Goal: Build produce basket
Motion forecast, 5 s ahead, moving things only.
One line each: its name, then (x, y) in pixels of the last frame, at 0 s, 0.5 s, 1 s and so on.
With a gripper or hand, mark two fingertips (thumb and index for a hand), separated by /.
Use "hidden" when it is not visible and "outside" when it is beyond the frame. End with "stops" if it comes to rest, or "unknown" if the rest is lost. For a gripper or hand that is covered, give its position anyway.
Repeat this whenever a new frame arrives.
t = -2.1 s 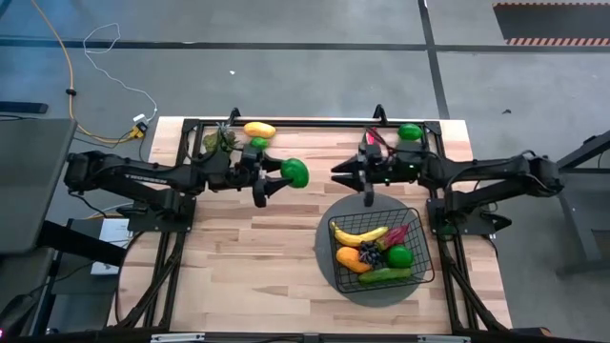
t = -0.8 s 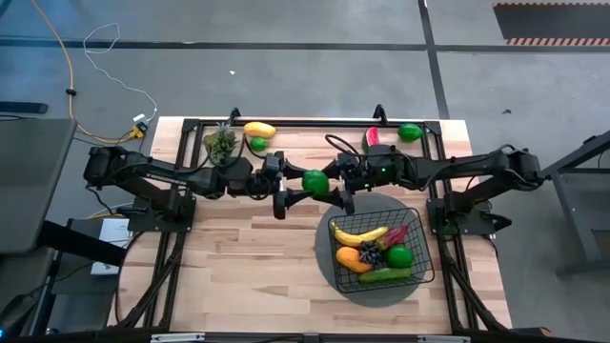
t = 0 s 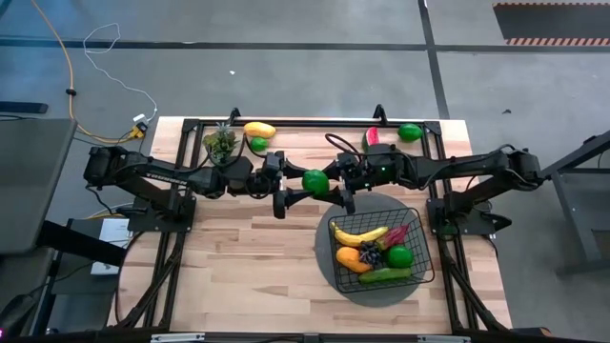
green avocado: (315, 183) (315, 184) (333, 173) (361, 173) (367, 171) (366, 177) (363, 206) (358, 231) (351, 237) stops
robot's left gripper: (313, 175)/(314, 193) (313, 176)/(313, 197) (279, 153)/(282, 173) (265, 142)/(272, 163) (293, 157)/(299, 178) stops
robot's right gripper: (313, 197)/(312, 181) (313, 197)/(312, 182) (329, 187)/(329, 170) (357, 186)/(358, 170) (363, 183)/(361, 167) (363, 183)/(361, 168) (361, 221)/(360, 207) (356, 246)/(359, 230) (352, 252)/(356, 236) stops

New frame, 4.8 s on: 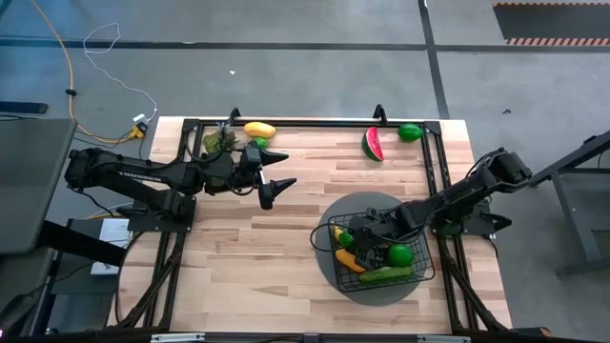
robot's left gripper: (289, 157)/(297, 180) (289, 157)/(297, 179) (289, 157)/(296, 179) (289, 158)/(294, 179) (271, 151)/(274, 172) (271, 153)/(275, 172) (270, 152)/(275, 171) (270, 150)/(275, 169) (270, 150)/(274, 169) (271, 151)/(274, 170) (268, 146)/(274, 164)
robot's right gripper: (351, 252)/(355, 235) (351, 256)/(356, 233) (366, 224)/(373, 201) (372, 194)/(371, 173) (372, 193)/(365, 168) (364, 184)/(361, 162) (365, 181)/(361, 161) (363, 150)/(365, 146) (386, 129)/(407, 138) (396, 125)/(408, 143) (404, 124)/(412, 144)

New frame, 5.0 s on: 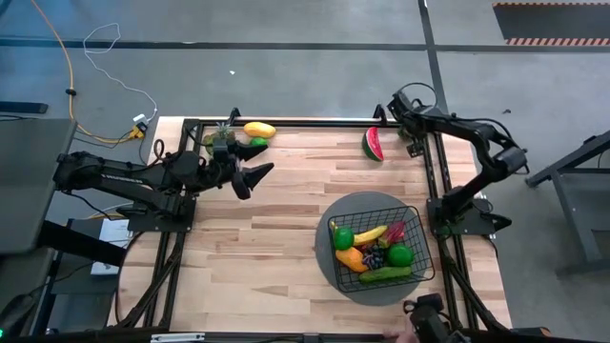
green avocado: (410, 132) (410, 132) (410, 132) (410, 131) (403, 111) (375, 129) (360, 171) (358, 183) (356, 186) (361, 205) (366, 224)
hand on the right: (385, 333)/(408, 318) (383, 321)/(408, 308) (385, 322)/(409, 311) (385, 333)/(407, 315) outside outside outside outside outside outside outside
robot's left gripper: (268, 146)/(274, 164) (267, 142)/(274, 159) (267, 142)/(274, 159) (267, 143)/(274, 159) (270, 147)/(275, 165) (275, 159)/(274, 179) (276, 168)/(272, 187) (281, 174)/(282, 196) (280, 172)/(281, 194) (280, 171)/(282, 193) (281, 166)/(283, 188)
robot's right gripper: (404, 124)/(412, 144) (405, 123)/(410, 143) (407, 126)/(412, 143) (404, 127)/(410, 142) (399, 108)/(411, 120) (366, 130)/(375, 125) (362, 186)/(361, 167) (358, 192)/(357, 171) (359, 196)/(357, 176) (381, 239)/(381, 220) (374, 249)/(373, 229)

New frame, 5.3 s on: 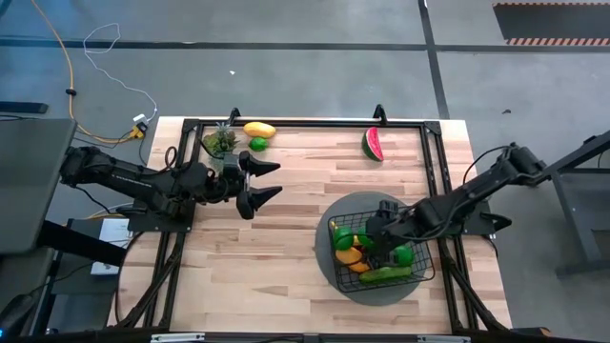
robot's left gripper: (281, 166)/(283, 188) (281, 167)/(282, 188) (281, 167)/(282, 188) (281, 167)/(282, 188) (281, 166)/(282, 187) (281, 166)/(282, 187) (280, 164)/(283, 185) (280, 165)/(283, 188) (275, 166)/(278, 189) (274, 165)/(279, 188) (273, 156)/(283, 172)
robot's right gripper: (371, 248)/(371, 227) (366, 245)/(369, 226) (366, 246)/(369, 225) (365, 248)/(370, 223) (374, 243)/(374, 214) (400, 198)/(403, 176) (382, 193)/(382, 168) (366, 189)/(365, 165) (368, 183)/(366, 163) (363, 181)/(365, 156) (358, 181)/(361, 157)

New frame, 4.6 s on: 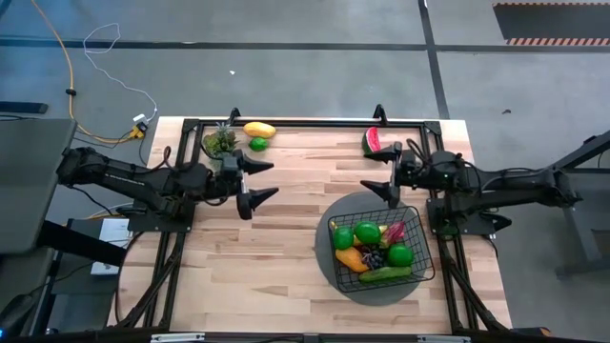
small green lime: (259, 144) (259, 144) (259, 144) (259, 144) (259, 145) (260, 146) (262, 147) (279, 137) (280, 157) (273, 181) (273, 179)
robot's left gripper: (274, 166)/(279, 189) (274, 147)/(287, 162) (261, 129)/(276, 144) (254, 137)/(266, 153) (256, 139)/(266, 156) (257, 141)/(266, 156) (260, 146)/(266, 156) (274, 134)/(281, 143) (286, 153)/(288, 164) (277, 176)/(279, 187) (276, 175)/(279, 186)

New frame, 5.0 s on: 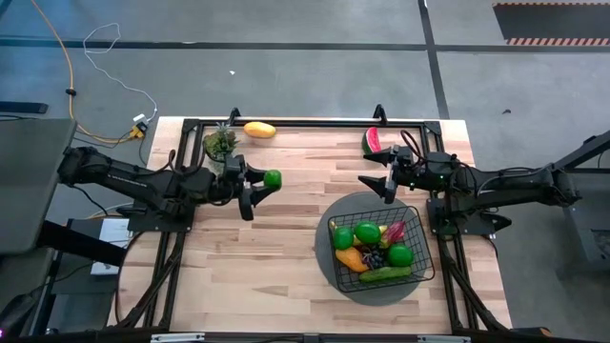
small green lime: (273, 179) (288, 185) (303, 190) (319, 186) (323, 187) (324, 188) (324, 188) (324, 187) (324, 186) (321, 185) (317, 188)
robot's left gripper: (276, 175)/(279, 186) (276, 175)/(279, 186) (301, 185)/(302, 188) (326, 185)/(328, 186) (327, 188)/(328, 188) (327, 188)/(329, 187) (327, 188)/(329, 187) (327, 188)/(329, 187) (329, 181)/(328, 183) (328, 179)/(328, 182) (327, 175)/(329, 179)
robot's right gripper: (358, 176)/(363, 157) (358, 175)/(363, 156) (348, 180)/(351, 155) (331, 205)/(328, 176) (321, 199)/(323, 169) (315, 206)/(315, 176) (315, 204)/(315, 175) stops

